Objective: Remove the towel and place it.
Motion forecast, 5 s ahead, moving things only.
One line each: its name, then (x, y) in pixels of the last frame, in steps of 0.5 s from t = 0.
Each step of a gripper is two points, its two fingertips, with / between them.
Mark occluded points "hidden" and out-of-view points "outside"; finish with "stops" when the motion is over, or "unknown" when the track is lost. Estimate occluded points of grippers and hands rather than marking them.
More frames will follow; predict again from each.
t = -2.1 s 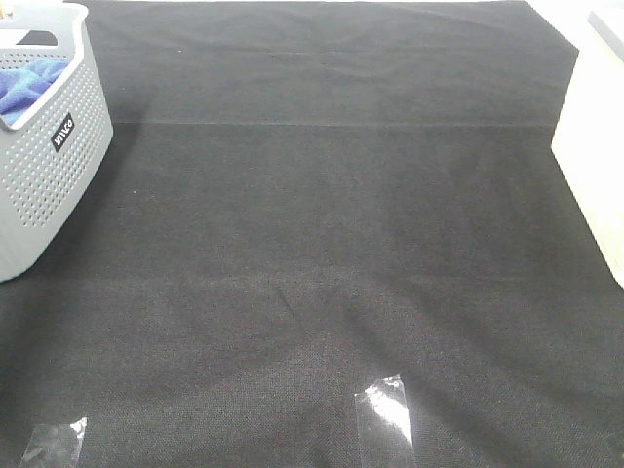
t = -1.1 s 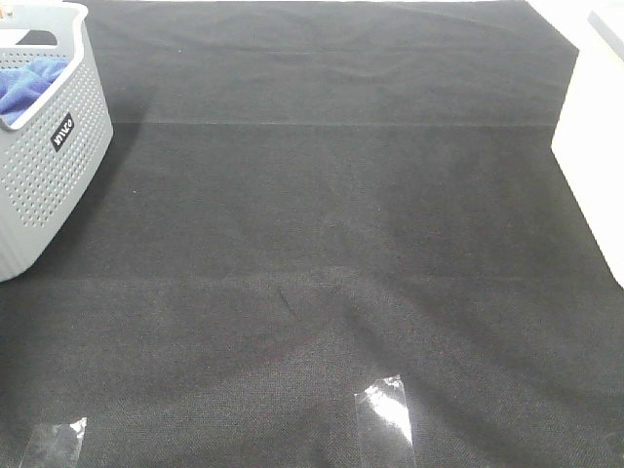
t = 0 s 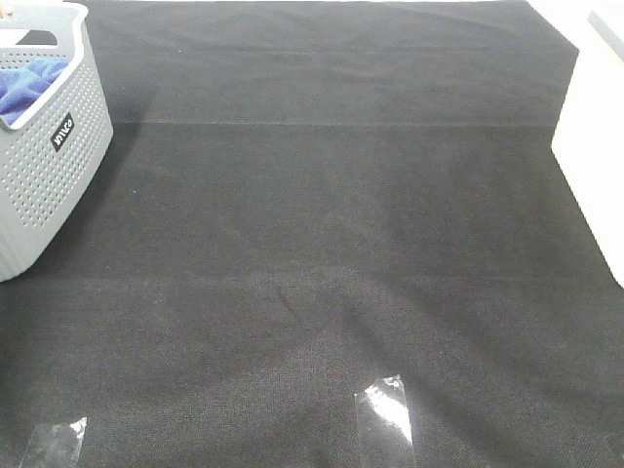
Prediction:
blue towel: (25, 88) (25, 88) (22, 84) (16, 90) (27, 85) (98, 63) (179, 73) (200, 75) (217, 83) (229, 92) (238, 96)
right gripper: outside outside outside outside outside (471, 138)/(509, 86) (404, 89)/(424, 48) (356, 123)/(380, 80) (335, 145)/(356, 106) (339, 154)/(353, 125) (345, 159)/(353, 142)

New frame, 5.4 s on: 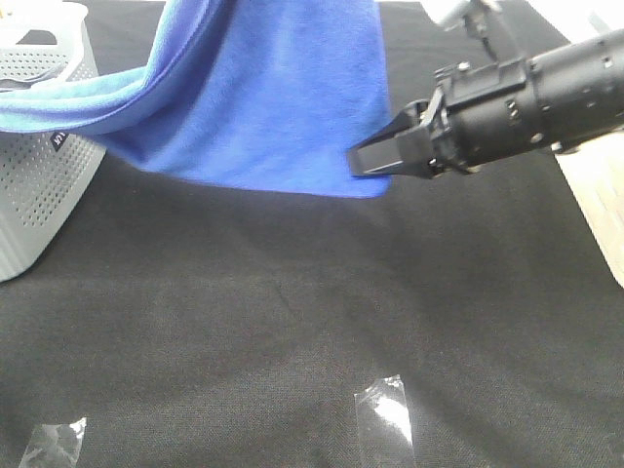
blue towel: (246, 99) (281, 72) (322, 105) (328, 99) (342, 95) (332, 88) (304, 76) (340, 84) (326, 82) (304, 76) (275, 89)
right gripper: (349, 163)/(353, 156) (474, 70)/(478, 64) outside outside outside outside outside outside outside outside outside

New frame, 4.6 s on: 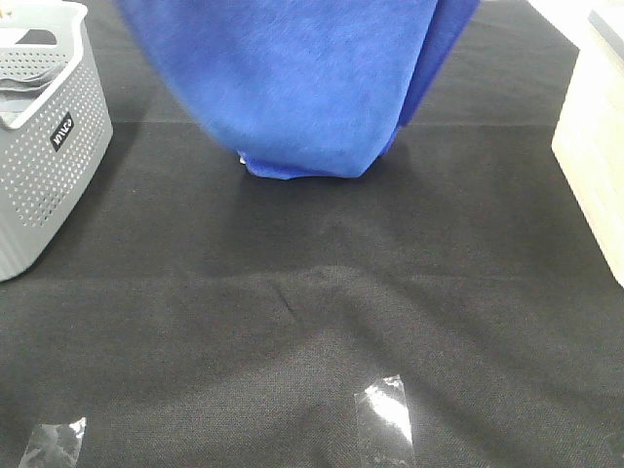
blue towel: (300, 74) (272, 94) (283, 125) (301, 225) (308, 291) (313, 336) (316, 343) stops

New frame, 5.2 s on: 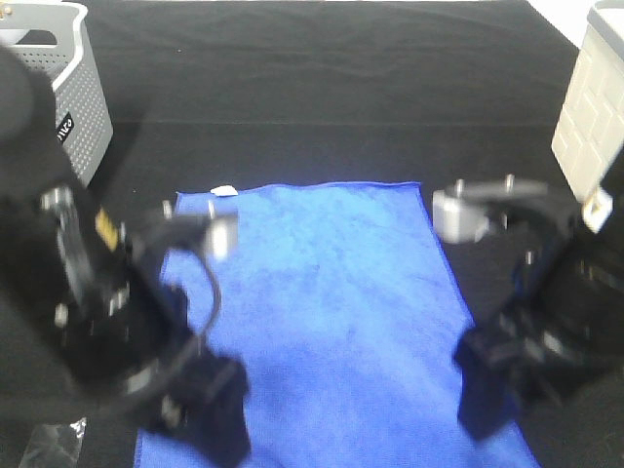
blue towel: (320, 343) (320, 343) (320, 343) (320, 343) (320, 343) (320, 343) (320, 343) (321, 343) (324, 341) (331, 327) (336, 302)
left gripper: (234, 463)/(156, 431) (179, 259)/(109, 251) (172, 189)/(114, 193) (184, 193)/(131, 198) (190, 207)/(141, 212) (194, 205)/(148, 209) (209, 204)/(167, 209) (244, 211)/(211, 213) (229, 208)/(223, 206) (231, 166)/(225, 164) (239, 105)/(233, 104)
right gripper: (475, 436)/(554, 406) (460, 228)/(527, 226) (429, 163)/(483, 169) (422, 165)/(471, 174) (428, 182)/(472, 194) (423, 199)/(468, 209) (416, 199)/(457, 207) (394, 201)/(422, 201) (404, 195)/(409, 194) (408, 156)/(414, 155) (414, 99)/(420, 97)

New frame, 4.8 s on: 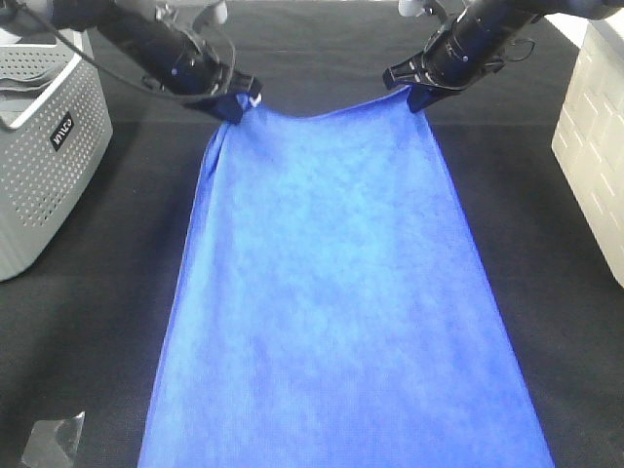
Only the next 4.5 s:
blue towel: (335, 308) (337, 293) (337, 282) (337, 284) (336, 298) (334, 309) (333, 311) stops
left gripper: (237, 121)/(231, 119) (242, 81)/(237, 81) (252, 55)/(246, 55) (258, 66)/(252, 67) (261, 97)/(255, 97) (264, 117)/(257, 117) (270, 115)/(253, 114) (275, 113)/(250, 111) outside outside
right gripper: (411, 110)/(417, 108) (418, 82)/(424, 81) (418, 61)/(423, 61) (415, 60)/(420, 60) (409, 85)/(415, 86) (403, 109)/(413, 109) (401, 101)/(432, 96) (400, 95)/(449, 85) outside outside

